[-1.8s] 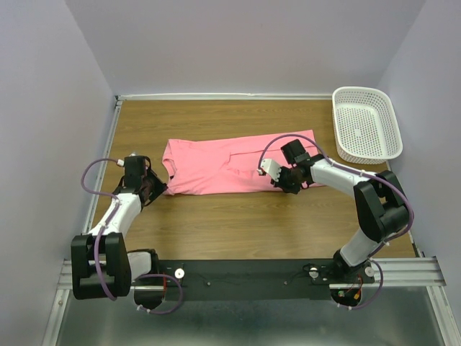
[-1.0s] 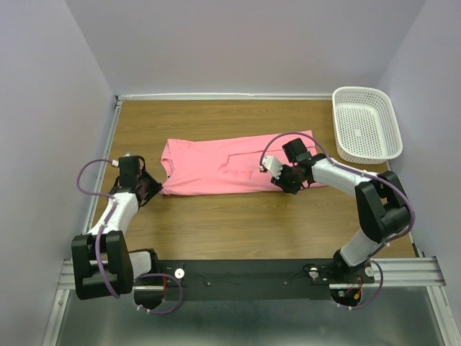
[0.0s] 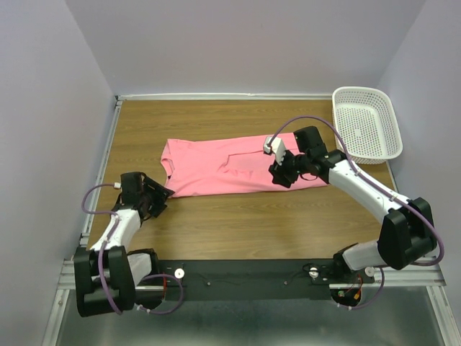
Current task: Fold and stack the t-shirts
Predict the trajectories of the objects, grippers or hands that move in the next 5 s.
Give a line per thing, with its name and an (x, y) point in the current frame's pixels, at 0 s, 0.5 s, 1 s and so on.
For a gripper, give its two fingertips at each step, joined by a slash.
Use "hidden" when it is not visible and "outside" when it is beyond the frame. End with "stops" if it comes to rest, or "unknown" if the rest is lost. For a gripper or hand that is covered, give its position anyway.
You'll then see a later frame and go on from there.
pink t-shirt: (240, 166) (238, 164) (235, 164) (232, 164) (231, 163) (235, 160) (239, 156) (250, 153) (259, 150) stops
robot's left gripper: (166, 204)/(173, 191) (161, 185)/(162, 184) (142, 176)/(148, 167) (127, 151)/(145, 144) (132, 153)/(151, 149) (133, 153)/(151, 149) (133, 153)/(151, 149) (136, 153)/(154, 149) (219, 205)/(230, 202) (280, 202)/(286, 194) (285, 195)/(288, 190)
robot's right gripper: (273, 181)/(277, 170) (273, 181)/(277, 170) (268, 178)/(272, 168) (223, 132)/(231, 127) (210, 136)/(219, 133) (216, 137)/(218, 136) (219, 136)/(219, 136) (256, 120)/(261, 121) (277, 147)/(289, 137) (295, 151)/(310, 139) (297, 151)/(313, 139)

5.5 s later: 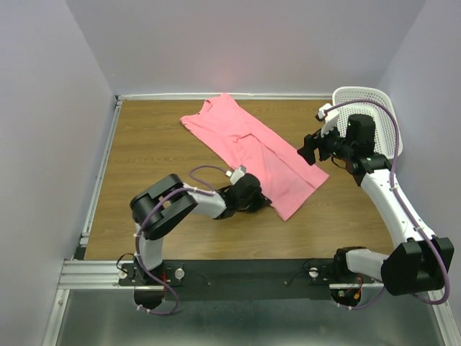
pink t-shirt: (255, 156) (246, 173) (246, 174) (246, 174) (246, 174) (246, 174) (245, 173) (244, 173) (244, 171) (242, 169) (239, 162)
robot's left gripper: (270, 202)/(270, 202) (234, 226)/(244, 220) (251, 180)/(266, 192) (261, 251)/(267, 266) (253, 243)/(261, 255) (242, 229)/(259, 249) (245, 230)/(262, 250) (253, 238)/(265, 257) (248, 234)/(257, 245) (254, 242)/(254, 242) (253, 209)/(253, 209)
robot's right gripper: (298, 151)/(314, 139) (297, 152)/(312, 140) (302, 206)/(298, 181) (308, 230)/(300, 215) (308, 224)/(302, 211) (306, 226)/(302, 217) (301, 215)/(301, 215) (299, 211)/(299, 211) (299, 214)/(299, 214) (298, 211)/(298, 211) (290, 185)/(290, 185)

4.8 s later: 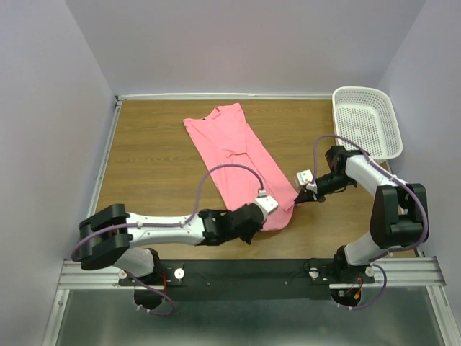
pink t-shirt: (241, 167) (237, 156) (233, 148) (233, 147) (233, 148) (232, 150) (232, 150) (233, 149) (233, 148) (234, 150) (236, 154)
robot's left gripper: (256, 229)/(256, 229) (235, 180)/(235, 180) (216, 151)/(216, 151) (215, 152)/(215, 152) (220, 156)/(220, 156) (235, 188)/(235, 188) (226, 164)/(226, 164) (215, 153)/(215, 153) (210, 147)/(210, 147) (228, 161)/(228, 161) (237, 184)/(237, 184)
robot's right gripper: (294, 202)/(294, 202) (273, 156)/(273, 156) (252, 124)/(252, 124) (252, 122)/(252, 122) (259, 140)/(259, 140) (270, 153)/(270, 153) (272, 149)/(272, 149) (266, 134)/(266, 134) (263, 126)/(263, 126) (278, 142)/(278, 142) (287, 160)/(287, 160)

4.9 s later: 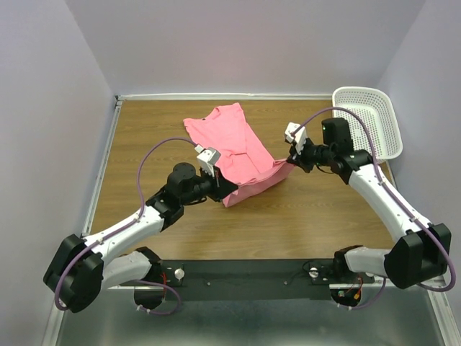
robot's left gripper: (237, 185)/(237, 185) (226, 165)/(226, 165) (215, 151)/(215, 151) (210, 148)/(210, 148) (208, 150)/(208, 150) (196, 144)/(210, 143) (176, 129)/(191, 127) (218, 186)/(231, 187) (220, 190)/(233, 190) (243, 173)/(257, 186) (216, 192)/(220, 202)
robot's right gripper: (287, 159)/(287, 159) (278, 146)/(278, 146) (266, 130)/(266, 130) (261, 125)/(261, 125) (259, 124)/(259, 124) (251, 122)/(256, 113) (257, 141)/(266, 126) (271, 186)/(267, 166) (270, 176)/(266, 163) (280, 170)/(276, 156) (279, 177)/(275, 164)

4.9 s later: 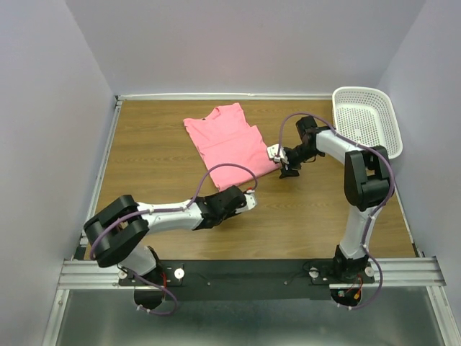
pink t-shirt: (232, 147) (232, 147) (231, 147) (230, 147) (233, 152) (249, 161) (251, 156) (247, 138) (244, 136) (251, 156) (258, 167)
robot's left gripper: (215, 199)/(219, 209) (223, 185)/(227, 196) (222, 184)/(225, 190) (223, 186)/(224, 187) (229, 193)/(229, 193) (243, 210)/(243, 210) (223, 159)/(223, 159) (216, 136)/(216, 136) (223, 134)/(223, 134) (246, 190)/(246, 190) (252, 209)/(252, 209)
robot's right gripper: (279, 178)/(275, 165) (279, 177)/(275, 164) (276, 177)/(273, 167) (273, 171)/(270, 163) (274, 169)/(274, 169) (291, 188)/(291, 188) (270, 139)/(270, 139) (263, 115)/(263, 115) (269, 130)/(269, 130) (288, 169)/(288, 169) (300, 178)/(300, 178)

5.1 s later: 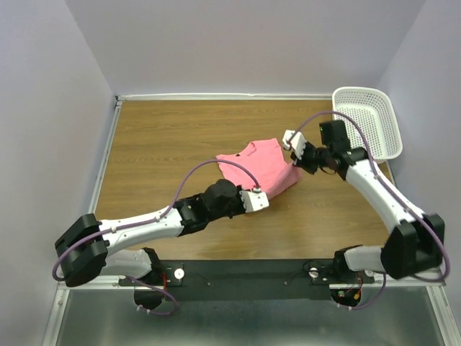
pink t-shirt: (259, 169) (253, 152) (250, 150) (248, 150) (246, 151) (245, 151) (244, 152) (242, 154) stops
robot's left gripper: (247, 196)/(247, 196) (222, 139)/(222, 139) (219, 140)/(219, 140) (220, 138)/(220, 138) (219, 149)/(219, 149) (216, 150)/(216, 150) (221, 142)/(221, 142) (214, 153)/(214, 153) (182, 158)/(202, 156) (212, 178)/(225, 168) (222, 177)/(231, 167)
robot's right gripper: (295, 163)/(295, 163) (268, 114)/(268, 114) (263, 118)/(263, 118) (262, 114)/(262, 114) (253, 118)/(253, 118) (250, 115)/(250, 115) (248, 115)/(248, 115) (242, 119)/(243, 117) (251, 133)/(264, 120) (271, 139)/(286, 126) (276, 143)/(293, 130)

